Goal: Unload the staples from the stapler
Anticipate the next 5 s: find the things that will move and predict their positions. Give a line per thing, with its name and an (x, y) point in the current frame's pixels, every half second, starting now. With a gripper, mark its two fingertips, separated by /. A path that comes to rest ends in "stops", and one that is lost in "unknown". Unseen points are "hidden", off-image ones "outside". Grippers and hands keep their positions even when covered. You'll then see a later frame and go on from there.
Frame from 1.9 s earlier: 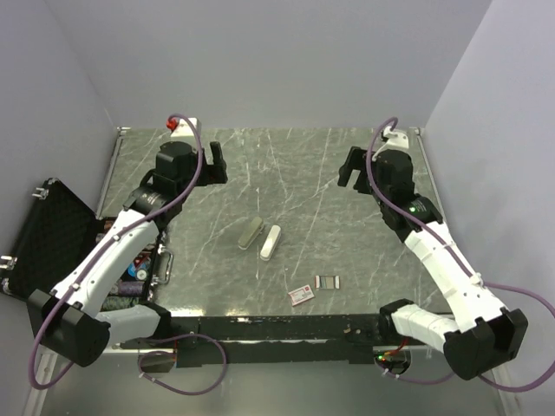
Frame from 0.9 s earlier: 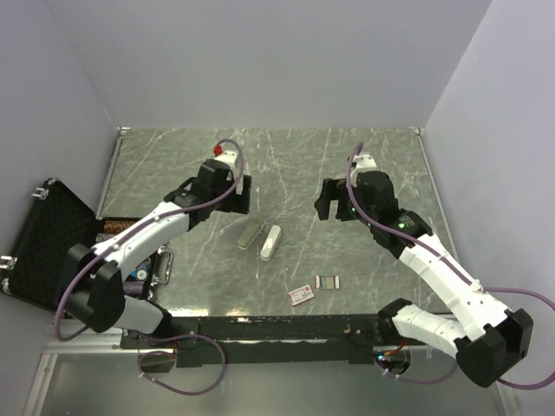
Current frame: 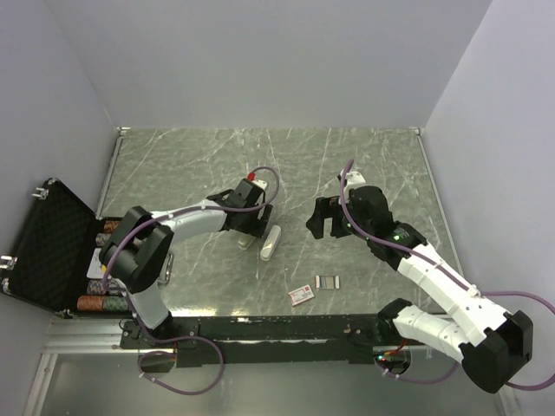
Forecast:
olive green stapler: (251, 233) (251, 233) (249, 231) (257, 220) (264, 240) (263, 257) (263, 261) (264, 261) (263, 259) (262, 256) (260, 254)
robot's left gripper: (237, 224)/(260, 232) (244, 223)/(260, 230) (248, 222)/(254, 225) (255, 202)/(262, 207) (270, 236)/(272, 244) (272, 251)/(272, 260) (272, 253)/(272, 261) (272, 252)/(271, 261) (273, 250)/(273, 258) (274, 244)/(275, 251) (270, 240)/(272, 248)
robot's right gripper: (307, 223)/(333, 218) (306, 225)/(331, 220) (303, 227)/(328, 221) (300, 224)/(322, 213) (292, 246)/(301, 226) (283, 258)/(286, 241) (276, 259)/(278, 244) (274, 254)/(274, 254) (276, 256)/(276, 255) (274, 254)/(274, 252) (270, 255)/(271, 252)

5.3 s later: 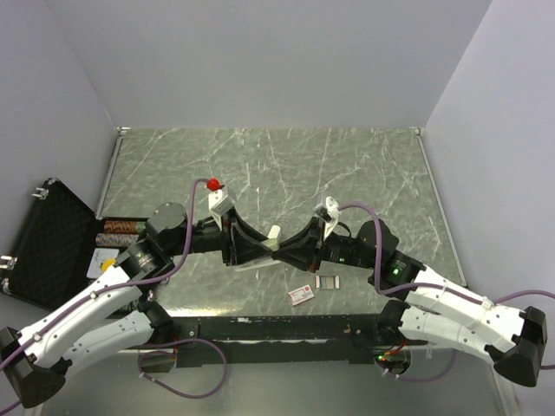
olive green stapler: (258, 254) (255, 223) (251, 196) (250, 207) (250, 212) (245, 215) (240, 216) (230, 221) (227, 224) hidden hidden
robot's left gripper: (270, 239)/(272, 246) (252, 178)/(258, 183) (246, 172)/(252, 177) (246, 188)/(253, 192) (246, 192)/(253, 196) (239, 189)/(247, 190) (232, 188)/(240, 188) (226, 190)/(234, 190) (221, 193)/(229, 192) (221, 193)/(229, 192) (224, 187)/(232, 186)
robot's right gripper: (269, 256)/(269, 253) (267, 313)/(267, 313) (266, 296)/(266, 296) (280, 229)/(280, 229) (258, 207)/(258, 207) (245, 209)/(245, 209) (240, 216)/(240, 216) (229, 227)/(229, 227) (223, 232)/(223, 232) (234, 225)/(234, 225) (262, 220)/(262, 220)

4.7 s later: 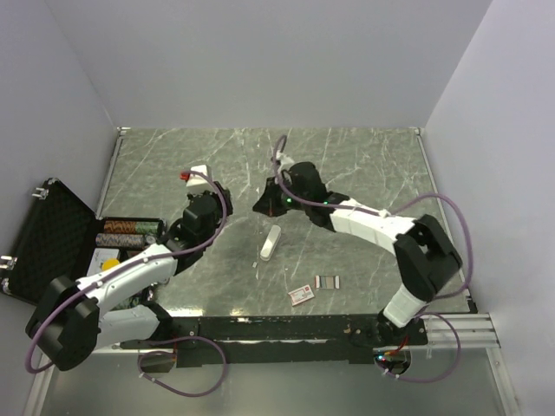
robot's left gripper: (219, 192)/(227, 190) (228, 184)/(237, 184) (232, 183)/(239, 183) (228, 188)/(243, 188) (231, 179)/(250, 179) (261, 207)/(280, 213) (271, 225)/(290, 234) (268, 227)/(286, 235) (273, 232)/(288, 240) (278, 232)/(289, 238) (278, 232)/(284, 236)
robot's right gripper: (253, 209)/(253, 209) (264, 228)/(264, 228) (273, 239)/(273, 239) (274, 239)/(274, 239) (280, 239)/(283, 238) (298, 245)/(312, 238) (303, 252)/(318, 245) (302, 253)/(317, 246) (302, 255)/(316, 248) stops

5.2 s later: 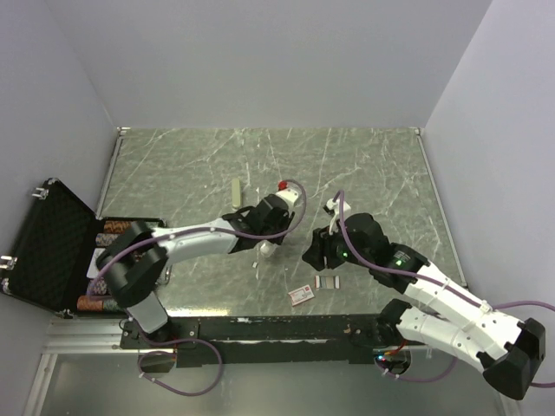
white stapler: (272, 239) (278, 247) (278, 267) (278, 270) (278, 271) (277, 250) (279, 232) (279, 229) (280, 233) (279, 231) (277, 230)
robot's left gripper: (278, 228)/(285, 232) (290, 241)/(294, 247) (292, 259)/(293, 266) (293, 262)/(293, 270) (292, 263)/(293, 270) (289, 259)/(291, 266) (296, 211)/(300, 217) (294, 209)/(298, 215) (292, 216)/(296, 222) (290, 214)/(295, 220) (288, 208)/(293, 213)
robot's right gripper: (303, 257)/(315, 251) (306, 254)/(316, 242) (302, 268)/(307, 255) (295, 265)/(297, 255) (292, 269)/(292, 267) (286, 271)/(287, 268) (285, 300)/(285, 300) (285, 291)/(285, 291) (303, 253)/(303, 253) (289, 234)/(289, 234) (282, 226)/(282, 226)

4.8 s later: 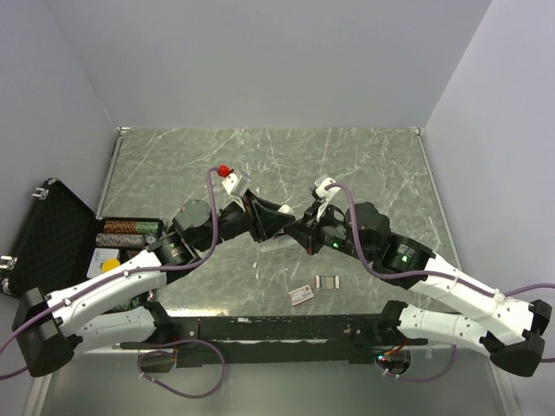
white stapler: (278, 231) (273, 228) (266, 230) (260, 236) (256, 240) (254, 241) (256, 215) (256, 204) (255, 192) (254, 183) (254, 186)
robot's left gripper: (289, 211)/(294, 216) (282, 202)/(288, 205) (278, 197)/(285, 199) (268, 205)/(276, 207) (261, 210)/(269, 211) (261, 211)/(268, 212) (261, 194)/(269, 195) (255, 191)/(263, 192) (260, 173)/(268, 173) (254, 174)/(261, 173) (245, 178)/(258, 176)
robot's right gripper: (284, 227)/(284, 227) (275, 232)/(275, 232) (264, 235)/(264, 235) (260, 243)/(260, 243) (256, 246)/(256, 246) (256, 247)/(256, 247) (265, 234)/(265, 234) (283, 234)/(283, 234) (285, 238)/(285, 238) (286, 241)/(286, 241) (286, 243)/(286, 243)

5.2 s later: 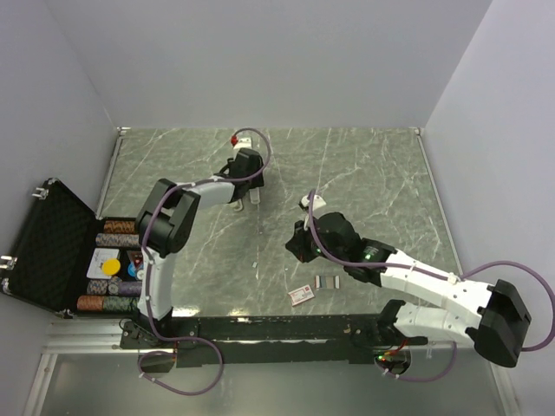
robot's left gripper: (244, 179)/(258, 178) (242, 161)/(258, 158) (231, 197)/(247, 195) (218, 206)/(235, 203) (215, 209)/(233, 207) stops
robot's right gripper: (286, 245)/(287, 245) (266, 258)/(278, 251) (254, 254)/(268, 247) (253, 248)/(266, 241) (257, 248)/(267, 243) (258, 249)/(266, 245) (261, 247)/(263, 246) (269, 245)/(272, 244) (311, 254)/(314, 254) (326, 271)/(329, 270) (329, 275)/(332, 275)

